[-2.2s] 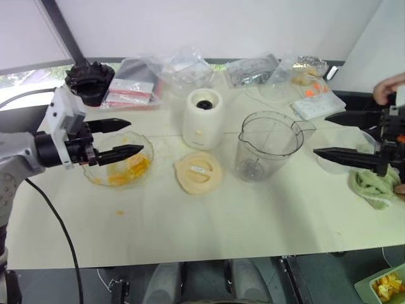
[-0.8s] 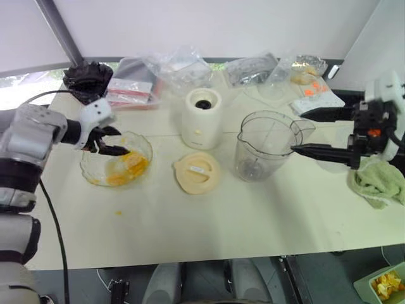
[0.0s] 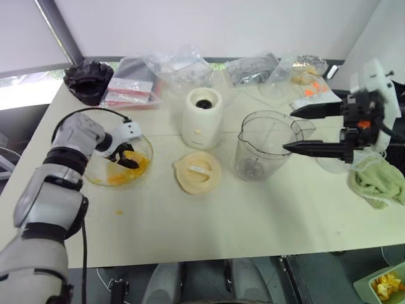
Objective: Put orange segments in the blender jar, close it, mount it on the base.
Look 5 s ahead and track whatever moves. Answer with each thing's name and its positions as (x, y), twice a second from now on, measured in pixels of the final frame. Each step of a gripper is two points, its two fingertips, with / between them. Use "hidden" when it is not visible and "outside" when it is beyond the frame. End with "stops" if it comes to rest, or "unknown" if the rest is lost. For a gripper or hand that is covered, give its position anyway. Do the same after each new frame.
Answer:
orange segments: (134, 163) (135, 162) (135, 162) (135, 161) (130, 108) (201, 61) (284, 75) (266, 131) (255, 165) stops
left gripper: (139, 167)/(134, 151) (141, 167)/(135, 153) (142, 164)/(137, 154) (143, 161)/(139, 155) (143, 109)/(136, 104) (219, 62)/(211, 58) (309, 70)/(300, 61) (302, 107)/(291, 89) (291, 127)/(276, 105) (242, 134)/(231, 109) (212, 150)/(202, 126)
right gripper: (282, 146)/(290, 115) (282, 146)/(290, 114) (282, 145)/(290, 113) (282, 144)/(291, 113) (284, 147)/(296, 116) (295, 152)/(315, 121) (310, 163)/(341, 134) (318, 172)/(355, 144) (327, 175)/(368, 153) (352, 171)/(390, 167) (372, 163)/(403, 171)

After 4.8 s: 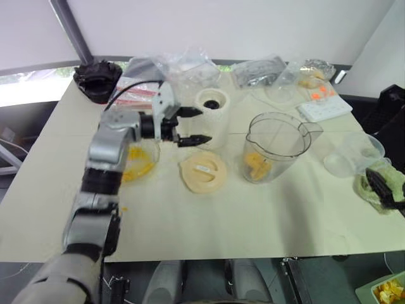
translucent plastic measuring cup: (347, 151) (347, 151) (347, 151) (347, 151) (347, 151) (351, 152) (349, 153) (351, 151) (361, 122) (362, 88) (346, 92)
left gripper: (212, 138)/(203, 112) (213, 155)/(202, 131) (214, 164)/(202, 139) (215, 170)/(202, 145) (214, 167)/(201, 141) (216, 167)/(202, 141) (218, 166)/(204, 139) (220, 167)/(207, 141) (220, 170)/(208, 143) (216, 170)/(205, 143) (213, 171)/(204, 144)
right gripper: (366, 168)/(404, 176) (371, 162)/(398, 167) (369, 161)/(389, 160) (368, 160)/(381, 154) (366, 157)/(378, 152) (367, 159)/(375, 151) (368, 160)/(375, 152) (371, 151)/(377, 144) (389, 121)/(395, 113) (396, 89)/(402, 83) (387, 72)/(393, 63)

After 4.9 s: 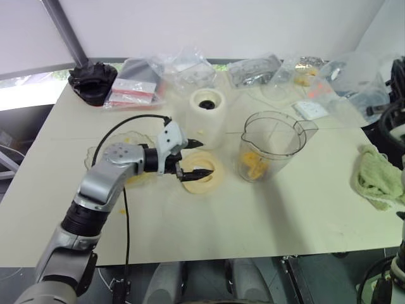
translucent plastic measuring cup: (349, 89) (336, 104) (326, 117) (325, 119) (325, 117) (359, 114) (363, 129) (342, 143) (340, 149) (342, 150) (345, 152)
left gripper: (213, 171)/(204, 144) (212, 170)/(203, 143) (211, 169)/(202, 143) (213, 168)/(204, 141) (215, 167)/(205, 141) (216, 166)/(206, 139) (214, 166)/(203, 139) (207, 170)/(196, 143) (206, 170)/(195, 145) (205, 168)/(198, 147) (203, 167)/(201, 149)
right gripper: (392, 70)/(397, 61) (368, 81)/(374, 73) (347, 90)/(353, 84) (344, 91)/(349, 84) (342, 89)/(347, 82) (385, 104)/(388, 98) (389, 129)/(395, 123) (368, 144)/(374, 138) (358, 163)/(366, 158) (352, 171)/(370, 165) (347, 177)/(377, 168)

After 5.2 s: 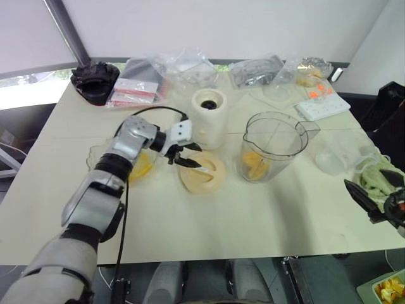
orange segments: (255, 165) (255, 165) (255, 165) (255, 165) (255, 165) (255, 165) (250, 165) (223, 169) (212, 165) (218, 163) (220, 163)
clear blender jar: (270, 145) (270, 145) (270, 145) (270, 145) (270, 145) (270, 145) (264, 146) (232, 151) (215, 145) (221, 141) (224, 142)
beige blender lid: (199, 172) (202, 173) (205, 173) (196, 162) (194, 149) (184, 137) (180, 124) (209, 114) (219, 116) (218, 126) (222, 126)
left gripper: (202, 166)/(202, 150) (206, 170)/(207, 160) (211, 174)/(211, 166) (203, 162)/(201, 154) (201, 149)/(197, 141) (190, 137)/(186, 129) (187, 123)/(181, 114) (217, 114)/(212, 103) (228, 116)/(224, 103) (227, 126)/(224, 115) (231, 125)/(228, 116)
right gripper: (344, 180)/(380, 170) (333, 173)/(369, 159) (326, 170)/(364, 153) (303, 162)/(333, 146) (294, 157)/(316, 141) (290, 146)/(309, 134) (281, 138)/(298, 131) (256, 143)/(267, 136) (243, 139)/(251, 133) (248, 136)/(255, 131) (250, 141)/(258, 135)

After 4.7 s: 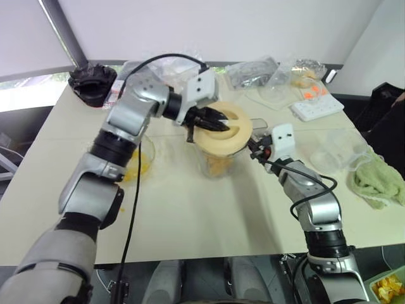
clear blender jar: (223, 141) (225, 143) (226, 145) (228, 145) (229, 145) (228, 146) (228, 146) (231, 145) (230, 144) (226, 143) (230, 134)
beige blender lid: (221, 129) (222, 124) (224, 128) (229, 128) (231, 131) (232, 134) (230, 135) (231, 134) (230, 132) (223, 132) (229, 121)
left gripper: (230, 129)/(228, 119) (231, 123)/(229, 114) (233, 126)/(230, 117) (238, 125)/(234, 116) (240, 129)/(237, 120) (240, 133)/(238, 124) (239, 133)/(237, 125) (241, 132)/(237, 124) (241, 128)/(232, 116) (237, 98)/(217, 82) (202, 107)/(180, 94)
right gripper: (249, 138)/(257, 133) (251, 142)/(259, 137) (252, 144)/(260, 138) (255, 145)/(263, 139) (256, 146)/(264, 140) (255, 147)/(263, 140) (255, 146)/(263, 140) (257, 145)/(265, 139) (256, 142)/(264, 136) (251, 140)/(260, 134) (256, 131)/(265, 126)

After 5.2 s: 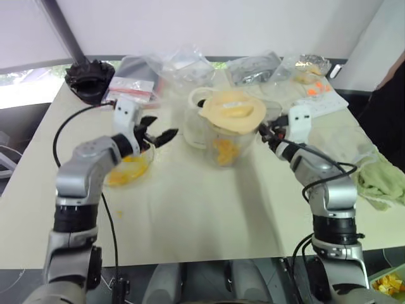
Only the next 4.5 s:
orange segments: (225, 151) (246, 99) (208, 68) (203, 77) (202, 83) (203, 88) (204, 93) stops
clear blender jar: (234, 129) (256, 68) (212, 39) (208, 49) (207, 55) (208, 61) (209, 67) stops
beige blender lid: (234, 112) (256, 37) (206, 1) (204, 10) (203, 17) (204, 25) (205, 33) stops
left gripper: (178, 130)/(158, 118) (183, 142)/(161, 128) (182, 149)/(159, 134) (180, 146)/(157, 131) (182, 145)/(159, 130) (184, 145)/(160, 129) stops
right gripper: (260, 125)/(268, 120) (290, 60)/(301, 49) (244, 25)/(252, 19) (238, 41)/(247, 35) (235, 48)/(244, 42) (235, 55)/(243, 50) (235, 63)/(242, 57) (234, 76)/(244, 69) (233, 96)/(247, 85) (232, 116)/(250, 101)

